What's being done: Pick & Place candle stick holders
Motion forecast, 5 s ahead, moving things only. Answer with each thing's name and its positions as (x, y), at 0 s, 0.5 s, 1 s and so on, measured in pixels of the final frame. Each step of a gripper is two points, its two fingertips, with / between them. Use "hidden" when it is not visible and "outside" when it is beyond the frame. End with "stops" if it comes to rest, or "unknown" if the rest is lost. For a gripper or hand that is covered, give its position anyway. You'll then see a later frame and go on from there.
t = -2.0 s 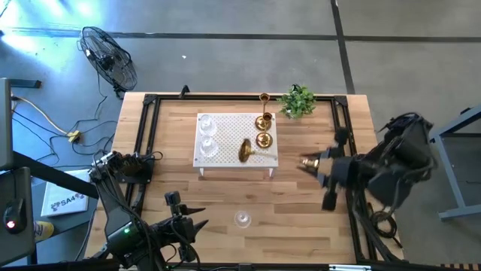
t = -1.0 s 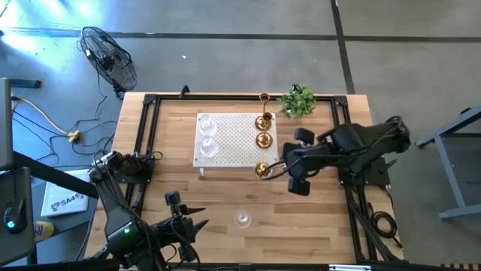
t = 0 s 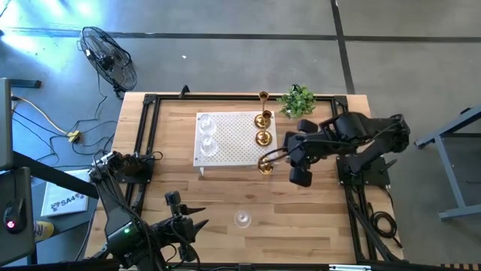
gold candlestick holder: (274, 160) (274, 154) (273, 151) (272, 151) (270, 148) (272, 148) (273, 147) (274, 147) (274, 146) (277, 149) (277, 149)
robot's right gripper: (287, 161)/(288, 154) (285, 151)/(286, 145) (283, 150)/(285, 144) (281, 149)/(283, 143) (281, 147)/(282, 141) (282, 146)/(283, 140) (286, 141)/(288, 135) (287, 145)/(288, 139) (287, 144)/(288, 138) (288, 147)/(290, 141) (288, 148)/(290, 142)

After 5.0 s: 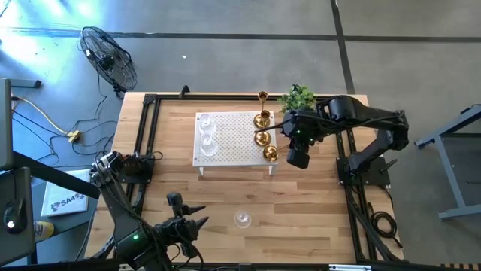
gold candlestick holder: (277, 149) (277, 149) (276, 149) (275, 149) (273, 149) (271, 148) (270, 148) stops
robot's right gripper: (288, 148)/(290, 142) (288, 148)/(289, 142) (287, 147)/(289, 142) (285, 148)/(286, 142) (281, 149)/(283, 141) (278, 149)/(280, 141) (272, 147)/(274, 140) (272, 144)/(274, 137) (270, 144)/(271, 136) (271, 136)/(273, 128) (270, 140)/(272, 132)

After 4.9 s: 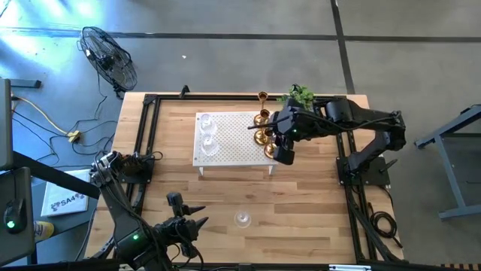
robot's left gripper: (205, 207)/(208, 217) (205, 207)/(208, 217) (205, 207)/(208, 217) (205, 207)/(208, 217) (205, 207)/(207, 217) (205, 207)/(207, 217) (205, 207)/(208, 217) (205, 207)/(208, 217) (221, 172)/(224, 181) (231, 157)/(234, 166) (240, 158)/(241, 169)

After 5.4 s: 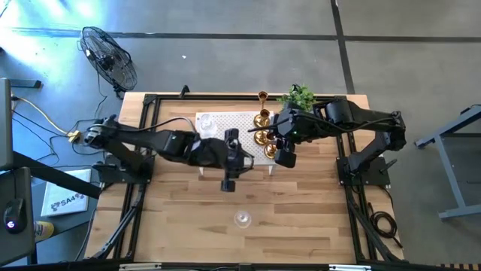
robot's left gripper: (254, 159)/(253, 169) (263, 152)/(261, 162) (262, 152)/(260, 161) (264, 149)/(264, 158) (269, 144)/(270, 153) (269, 140)/(270, 149) (270, 138)/(271, 147) (274, 140)/(275, 149) (275, 137)/(276, 146) (274, 139)/(274, 140) (274, 140)/(274, 140)

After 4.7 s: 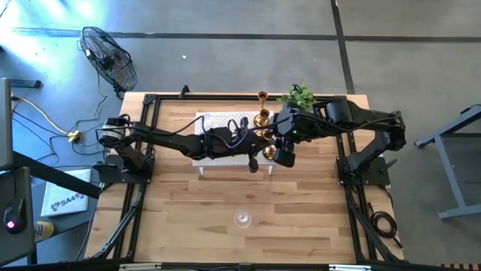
robot's left gripper: (274, 139)/(274, 140) (273, 140)/(273, 141) (271, 140)/(272, 140) (267, 142)/(267, 142) (265, 146)/(266, 150) (265, 143)/(266, 150) (247, 146)/(248, 154) (222, 187)/(220, 195) (220, 204)/(217, 213) (229, 202)/(226, 211) (238, 217)/(233, 225)
robot's right gripper: (270, 143)/(272, 135) (271, 143)/(273, 135) (281, 144)/(283, 136) (283, 146)/(284, 137) (283, 145)/(284, 137) (283, 146)/(285, 137) (285, 146)/(286, 138) (285, 147)/(286, 139) (289, 163)/(291, 155) (303, 185)/(304, 178) (305, 192)/(306, 185)

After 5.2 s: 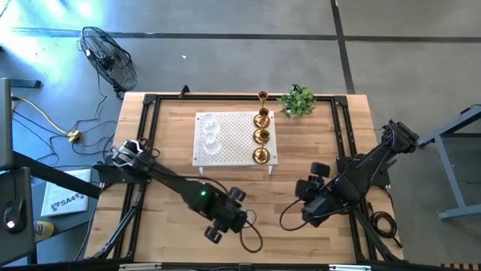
clear stemmed glass: (242, 219) (242, 219) (242, 219) (242, 219) (242, 219) (242, 218) (242, 209) (240, 196) (237, 184) (231, 180) (224, 181)
robot's left gripper: (239, 215)/(234, 223) (240, 218)/(235, 225) (241, 218)/(235, 225) (242, 220)/(236, 227) (241, 220)/(237, 224) (240, 218)/(239, 219) (238, 215)/(238, 216) (237, 193)/(237, 194) (231, 183)/(231, 183) (228, 174)/(228, 175) (208, 171)/(208, 172)
robot's right gripper: (303, 194)/(305, 187) (301, 194)/(303, 186) (300, 195)/(302, 187) (301, 195)/(302, 188) (300, 198)/(302, 190) (302, 203)/(303, 195) (303, 205)/(304, 197) (303, 205)/(303, 197) (306, 206)/(306, 198) stops

